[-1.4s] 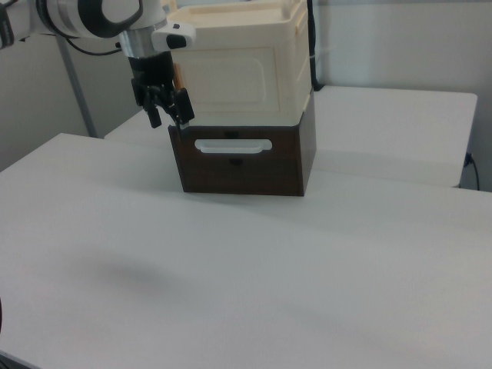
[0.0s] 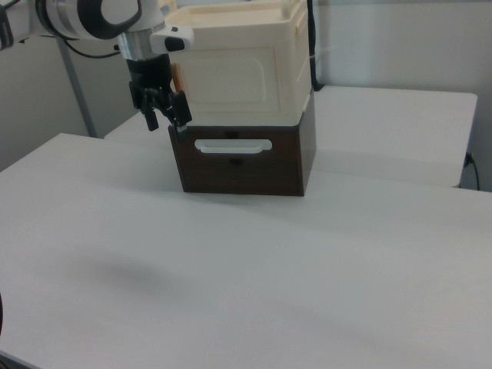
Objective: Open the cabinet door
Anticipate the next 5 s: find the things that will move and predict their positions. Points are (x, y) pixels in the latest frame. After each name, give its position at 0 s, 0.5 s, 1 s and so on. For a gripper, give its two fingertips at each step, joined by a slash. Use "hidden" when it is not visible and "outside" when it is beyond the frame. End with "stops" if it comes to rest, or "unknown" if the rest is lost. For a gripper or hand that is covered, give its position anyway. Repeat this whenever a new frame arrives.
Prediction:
gripper: (182, 141)/(156, 130) (178, 142)/(152, 132) (184, 140)/(157, 131) (185, 112)/(155, 106) (185, 92)/(156, 91) (189, 81)/(162, 81) (183, 86)/(163, 88) (181, 88)/(174, 89) (181, 89)/(175, 89) (180, 90)/(175, 91) (174, 106)/(168, 107)

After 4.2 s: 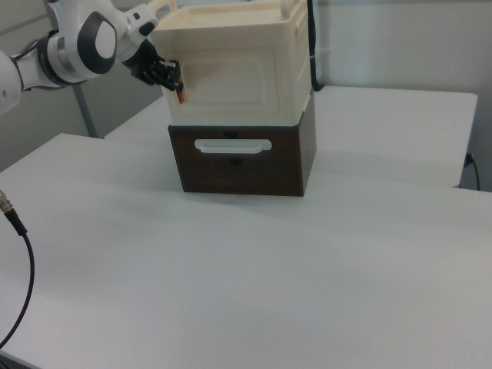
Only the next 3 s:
cream cabinet door with orange handle: (222, 81) (222, 87) (223, 92) (225, 96) (230, 98) (234, 101) (235, 101)
gripper: (181, 89)/(175, 89) (178, 94)/(172, 94) (177, 115)/(168, 114) (196, 135)/(161, 130) (192, 146)/(161, 141) (195, 143)/(164, 138) (194, 146)/(163, 136)

